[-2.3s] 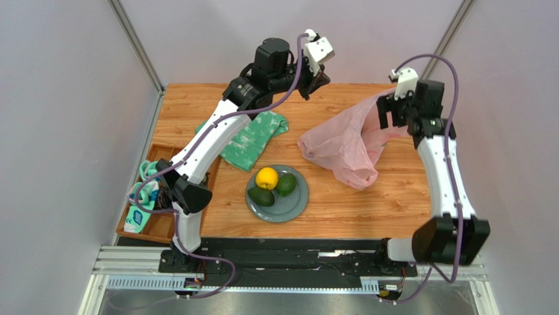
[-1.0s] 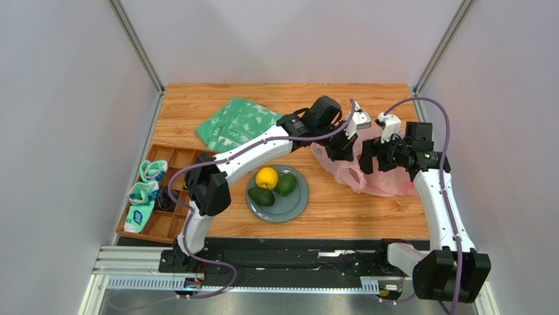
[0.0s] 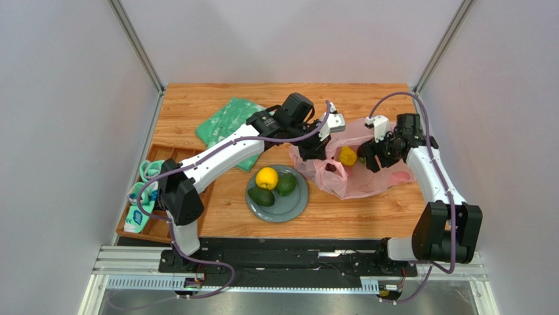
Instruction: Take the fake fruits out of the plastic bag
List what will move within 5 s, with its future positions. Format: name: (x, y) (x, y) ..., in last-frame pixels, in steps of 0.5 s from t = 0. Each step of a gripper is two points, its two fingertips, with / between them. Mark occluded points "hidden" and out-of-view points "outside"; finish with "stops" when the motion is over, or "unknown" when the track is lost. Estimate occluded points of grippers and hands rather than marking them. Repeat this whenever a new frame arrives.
pink plastic bag: (354, 161) (350, 158) (345, 153) (341, 159) (339, 155) (342, 150) (351, 147) (364, 147) (361, 154) stops
yellow pear: (347, 156) (343, 154) (342, 150) (342, 150) (347, 144) (354, 135) (331, 143) (288, 176) (295, 192) (298, 200) (298, 198)
dark round fruit: (364, 154) (362, 151) (359, 145) (358, 144) hidden (359, 144) hidden hidden hidden (363, 146) (364, 145)
robot's left gripper: (326, 159)/(326, 159) (329, 157)/(329, 157) (330, 158)/(330, 158) (325, 164)/(325, 164) (322, 163)/(322, 163) (323, 150)/(324, 155) (280, 110)/(292, 129) (240, 119)/(257, 132) (239, 117)/(256, 129) (241, 120)/(257, 132) (244, 121)/(259, 133)
robot's right gripper: (367, 167)/(382, 159) (355, 159)/(372, 151) (351, 148)/(368, 143) (335, 150)/(351, 143) (337, 152)/(348, 146) (354, 140)/(368, 132) (326, 148)/(334, 132) (297, 184)/(296, 168) (312, 209)/(306, 194) (309, 204)/(301, 191) (310, 206)/(299, 187)

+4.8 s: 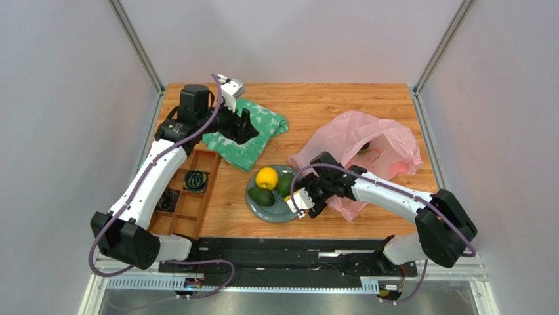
pink plastic bag: (361, 160) (359, 154) (355, 158) (352, 159) (349, 143) (347, 118) (352, 140) (341, 134) (344, 139) (337, 136) (345, 88)
dark round fruit: (364, 147) (363, 142) hidden hidden hidden hidden hidden hidden hidden hidden (343, 104)
bunch of dark red grapes: hidden hidden hidden hidden hidden (347, 125) hidden (325, 141) (320, 150) (320, 142) hidden
robot's left gripper: (243, 122)/(258, 133) (250, 123)/(264, 134) (288, 146)/(296, 161) (333, 163)/(335, 183) (335, 173)/(335, 173) (320, 71)/(320, 71) (316, 162)/(316, 162) (313, 138)/(313, 138) (301, 150)/(301, 150) (299, 146)/(299, 146) (299, 69)/(299, 69)
robot's right gripper: (308, 205)/(299, 189) (314, 197)/(306, 174) (335, 161)/(348, 134) (384, 153)/(402, 132) (381, 148)/(399, 129) (400, 91)/(428, 80) (386, 160)/(413, 147) (358, 171)/(371, 156) (364, 149)/(383, 132) (374, 155)/(390, 139) (386, 37)/(386, 37)

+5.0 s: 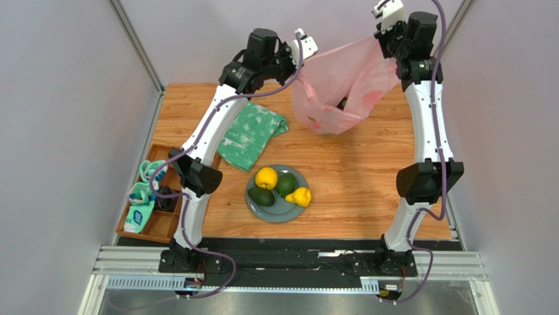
pink plastic bag: (344, 86) (358, 155) (352, 172) (345, 174) (341, 172) (337, 167) (332, 157) (325, 150) (348, 155) (350, 152) (342, 149)
bunch of dark red grapes: hidden hidden hidden hidden hidden (329, 167) hidden hidden hidden (359, 149) hidden
robot's left gripper: (299, 69)/(299, 69) (316, 146)/(316, 146) (316, 163)/(316, 163) (315, 149)/(315, 149) (318, 145)/(318, 145) (323, 151)/(323, 151) (329, 154)/(329, 154) (332, 157)/(332, 157) (339, 163)/(339, 163) (345, 156)/(345, 156) (343, 155)/(343, 155)
robot's right gripper: (386, 37)/(386, 37) (403, 157)/(404, 157) (380, 166)/(398, 147) (363, 189)/(366, 181) (357, 190)/(358, 186) (346, 165)/(354, 155) (336, 150)/(349, 139) (338, 141)/(352, 132) (386, 179)/(404, 176) (363, 155)/(375, 152) (348, 135)/(363, 133)

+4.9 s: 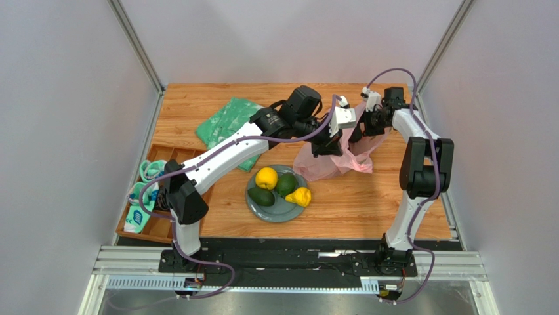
pink plastic bag: (341, 148) (352, 158) (363, 163) (356, 156) (342, 147) (348, 153) (379, 170) (375, 169) stops
bunch of dark red grapes: hidden hidden (354, 163) (352, 158) hidden (348, 168) (374, 174) (378, 173) stops
robot's left gripper: (343, 155)/(343, 155) (330, 167)/(330, 167) (333, 162)/(333, 162) (338, 159)/(338, 159) (338, 160)/(338, 160) (334, 164)/(334, 164) (326, 164)/(326, 164) (341, 159)/(341, 159) stops
robot's right gripper: (350, 137)/(364, 135) (369, 172)/(386, 170) (374, 173)/(390, 168) (360, 151)/(374, 147) (350, 130)/(366, 126) (352, 142)/(367, 140) (394, 176)/(413, 176) (376, 164)/(391, 159) (380, 168)/(390, 161) (375, 169)/(384, 162) (384, 161)/(393, 155)

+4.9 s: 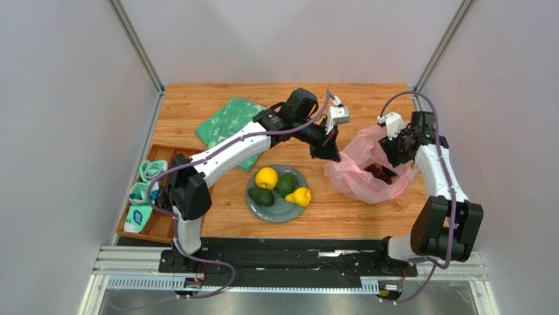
pink plastic bag: (371, 168) (368, 168) (368, 165) (373, 163) (377, 169) (379, 177) (380, 168) (371, 155) (365, 159) stops
bunch of dark red grapes: (379, 173) (378, 172) (378, 167) hidden hidden hidden hidden (373, 156) (367, 163) stops
robot's left gripper: (341, 161)/(341, 161) (341, 161)/(341, 161) (341, 161)/(341, 161) (341, 160)/(341, 160) (341, 160)/(341, 160) (341, 160)/(341, 160) (336, 158)/(336, 158) (332, 140)/(332, 140) (329, 162)/(329, 162) (332, 166)/(332, 166) (333, 167)/(333, 167)
robot's right gripper: (389, 161)/(400, 154) (369, 171)/(373, 167) (369, 159)/(381, 151) (380, 166)/(395, 156) (394, 175)/(411, 163) (406, 187)/(422, 174) (415, 177)/(420, 172) (390, 150)/(395, 146) (388, 197)/(399, 190) (376, 183)/(387, 170) (380, 158)/(391, 148)

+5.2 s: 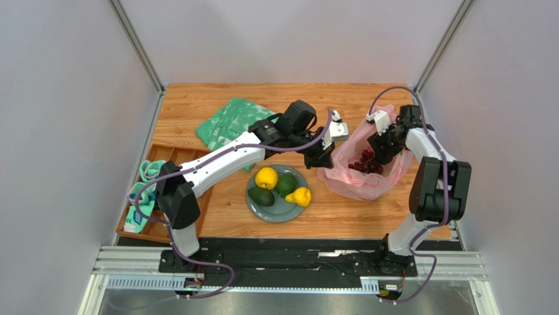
pink plastic bag: (367, 158) (366, 155) (371, 146) (370, 151) (365, 150) (368, 149) (365, 145) (364, 146) (367, 145) (372, 142) (373, 143)
dark round fruit: (384, 155) (384, 151) (380, 152) (374, 160) (368, 155) (369, 145) (369, 142) (368, 142) (358, 146) (321, 160) (288, 191)
bunch of dark red grapes: (366, 163) (367, 162) (368, 159) (361, 160) (354, 159) (355, 156) stops
robot's left gripper: (333, 168)/(333, 168) (333, 167)/(333, 167) (334, 153)/(334, 153) (328, 136)/(328, 136) (315, 113)/(326, 135) (350, 138)/(360, 159) (358, 134)/(372, 153) (362, 133)/(377, 149) (366, 143)/(372, 149) (301, 168)/(301, 184) (275, 195)/(274, 208)
robot's right gripper: (377, 158)/(389, 148) (375, 157)/(388, 149) (371, 144)/(384, 135) (362, 172)/(374, 167) (358, 153)/(369, 149) (363, 133)/(367, 143) (366, 129)/(367, 141) (366, 132)/(367, 143) (366, 131)/(368, 146) (372, 124)/(378, 139) (372, 126)/(380, 139)

